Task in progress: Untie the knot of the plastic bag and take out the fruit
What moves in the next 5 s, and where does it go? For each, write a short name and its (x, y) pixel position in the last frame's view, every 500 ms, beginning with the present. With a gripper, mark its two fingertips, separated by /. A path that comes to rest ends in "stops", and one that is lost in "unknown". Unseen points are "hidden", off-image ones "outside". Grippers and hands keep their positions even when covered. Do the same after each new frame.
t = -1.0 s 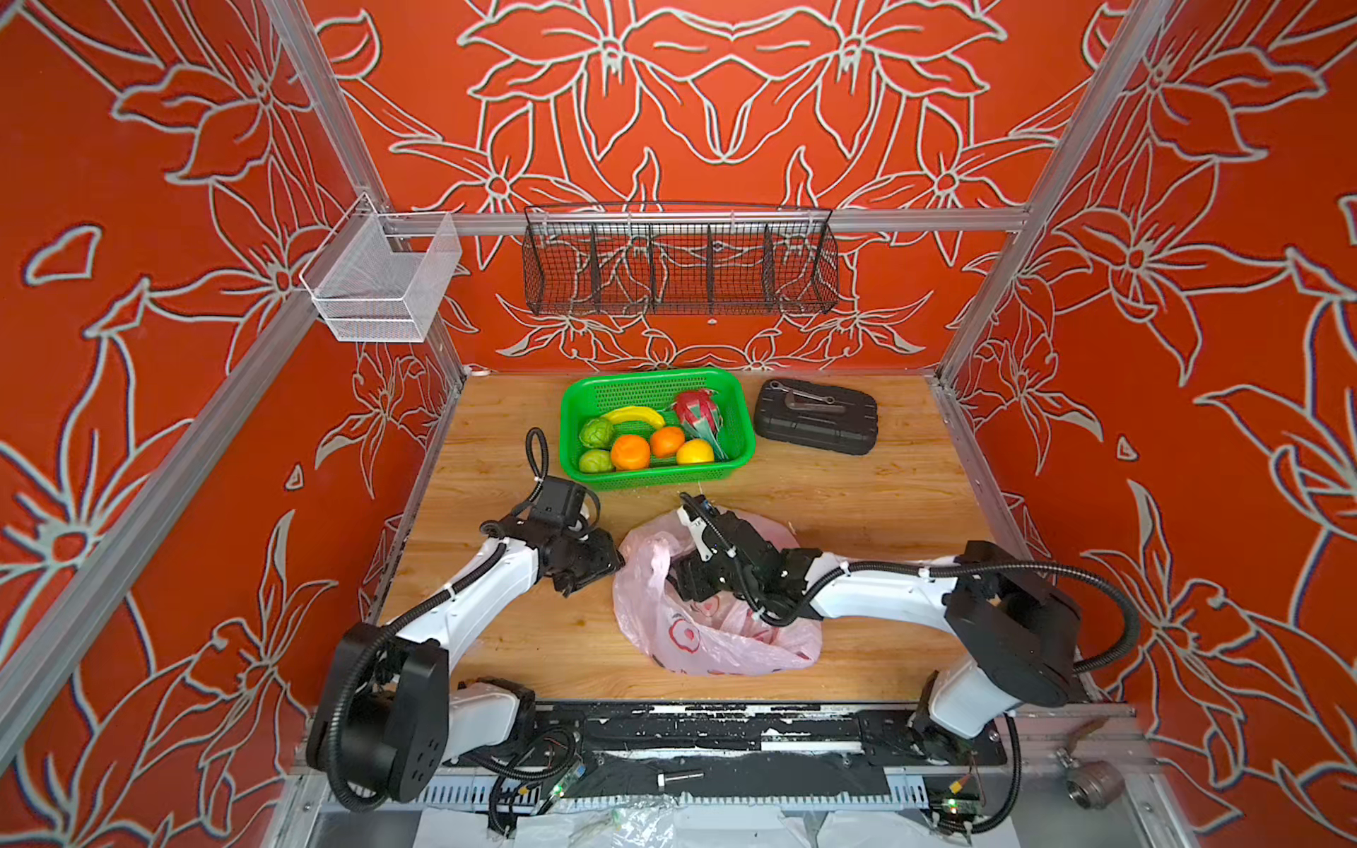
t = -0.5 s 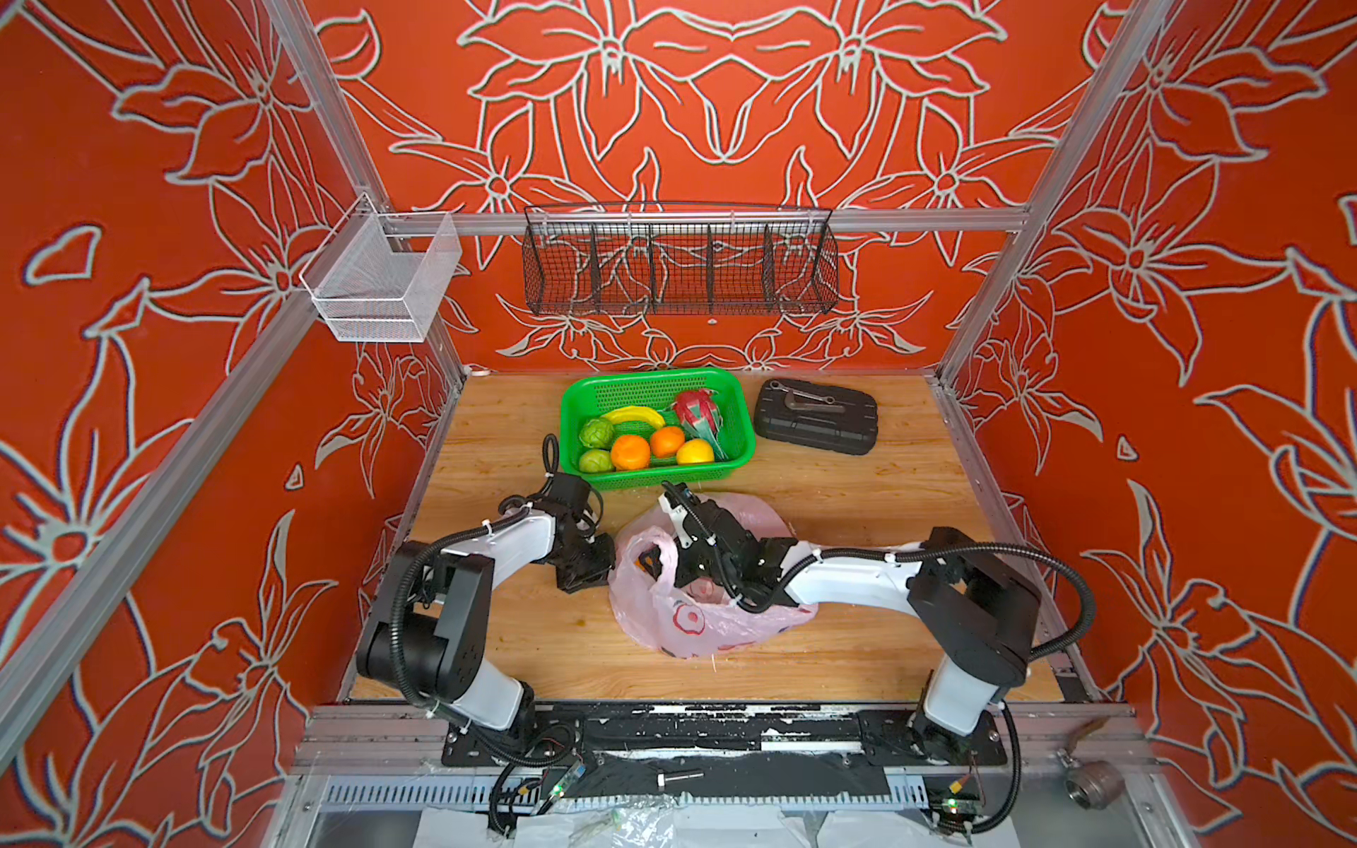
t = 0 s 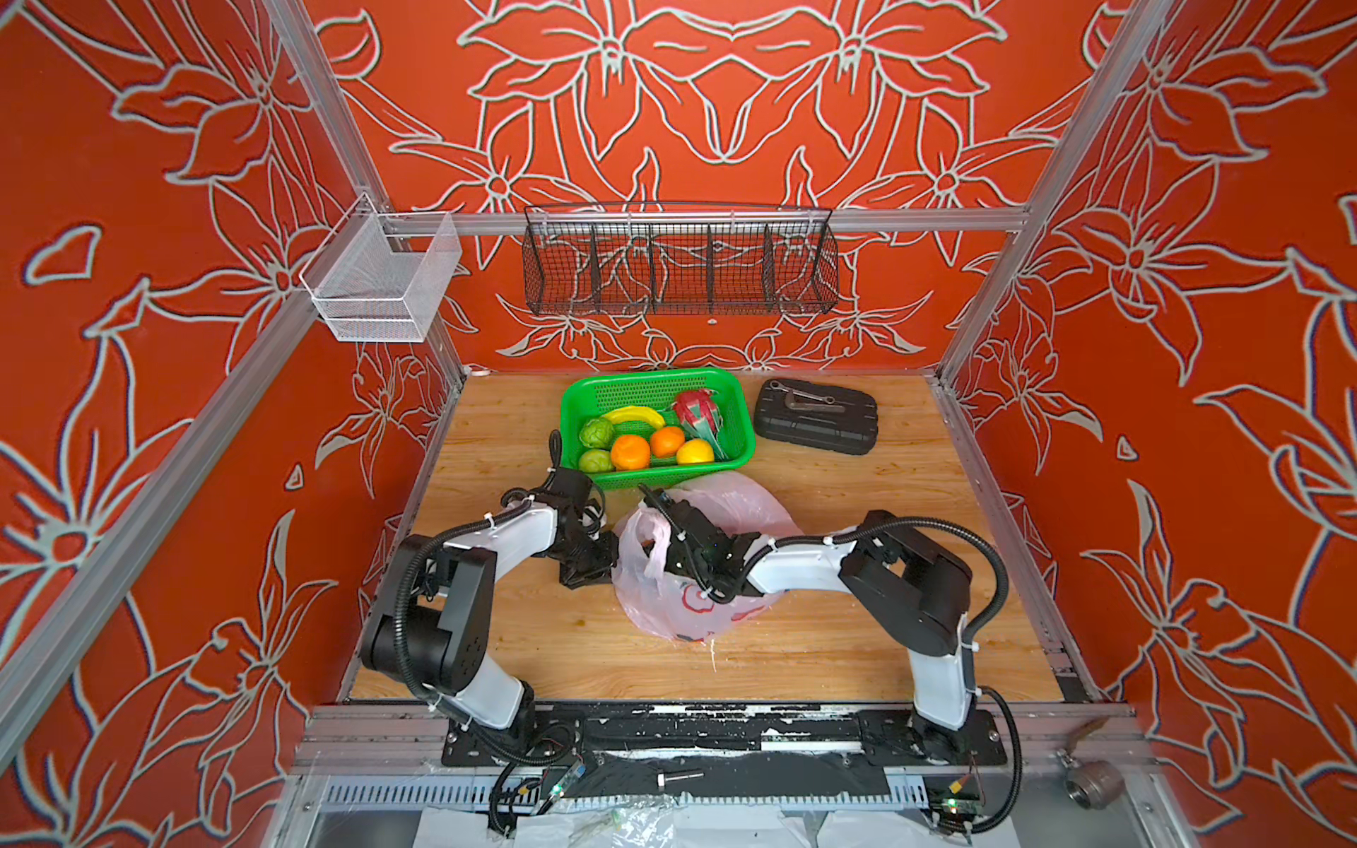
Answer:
pink plastic bag: (704, 558) (712, 574) (709, 587) stops
orange fruit: hidden (668, 553) (690, 560) (719, 562) (747, 533) (757, 465) (736, 426) (725, 435) (723, 443) (734, 441) (736, 441)
left gripper: (617, 564)/(617, 553) (617, 567)/(617, 556) (615, 568)/(615, 558) (613, 555)/(614, 544) (626, 517)/(629, 502) (668, 471)/(676, 448) (710, 469)/(719, 443) (717, 488)/(729, 462) (708, 492)/(721, 464) (696, 502)/(709, 475) (658, 513)/(667, 482)
right gripper: (657, 560)/(647, 543) (665, 569)/(654, 547) (686, 583)/(678, 558) (709, 585)/(721, 559) (734, 553)/(764, 530) (745, 480)/(768, 461) (727, 437)/(740, 416) (717, 439)/(727, 420) (717, 441)/(725, 426) (724, 425)/(725, 405) (762, 418)/(762, 394)

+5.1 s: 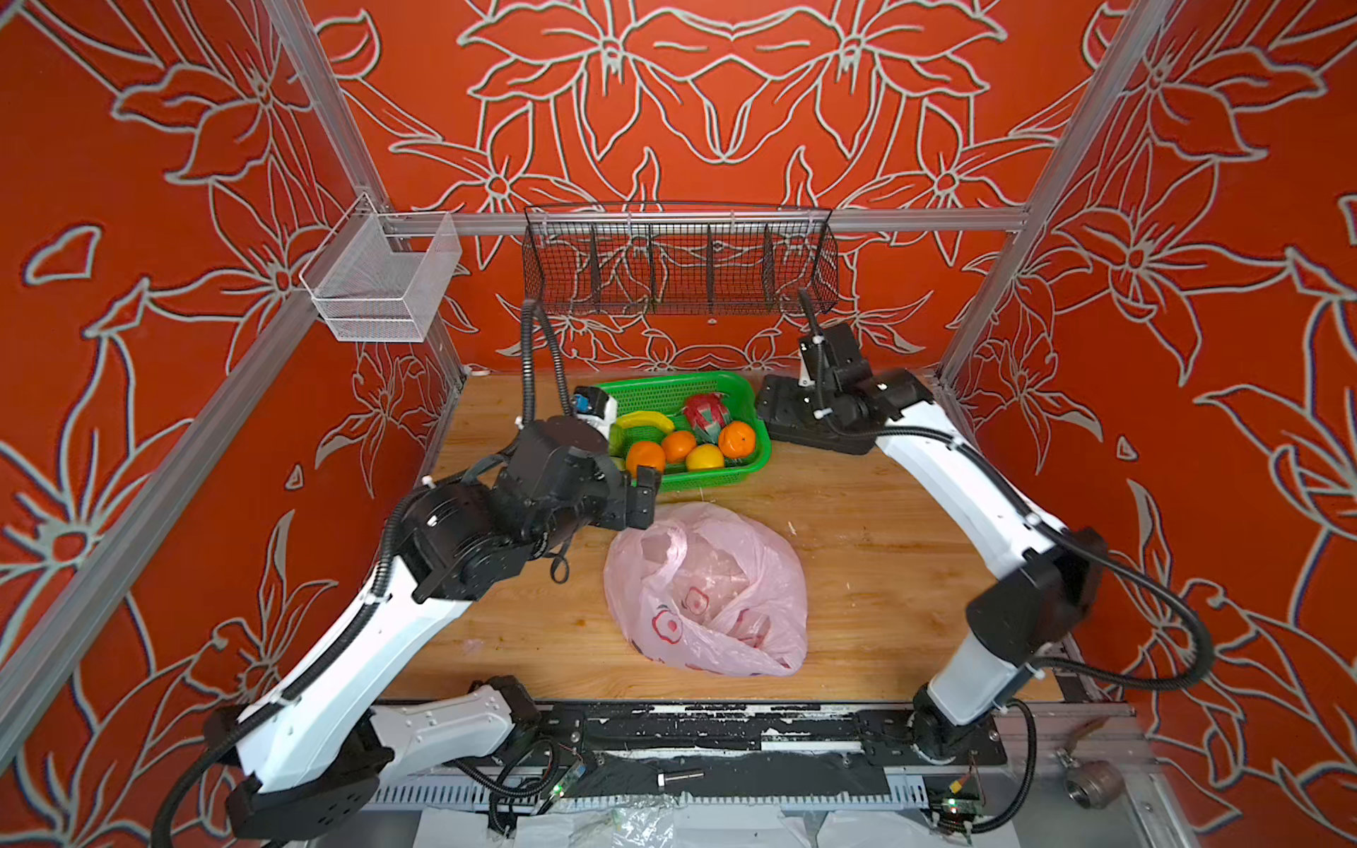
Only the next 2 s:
left gripper: (649, 515)/(657, 483) (581, 538)/(581, 502) (579, 562)/(579, 530) (587, 572)/(587, 543) (575, 568)/(573, 538)
right gripper: (772, 418)/(772, 392) (848, 519)/(857, 488) (865, 543)/(869, 513) (857, 545)/(859, 517) (850, 530)/(855, 500)

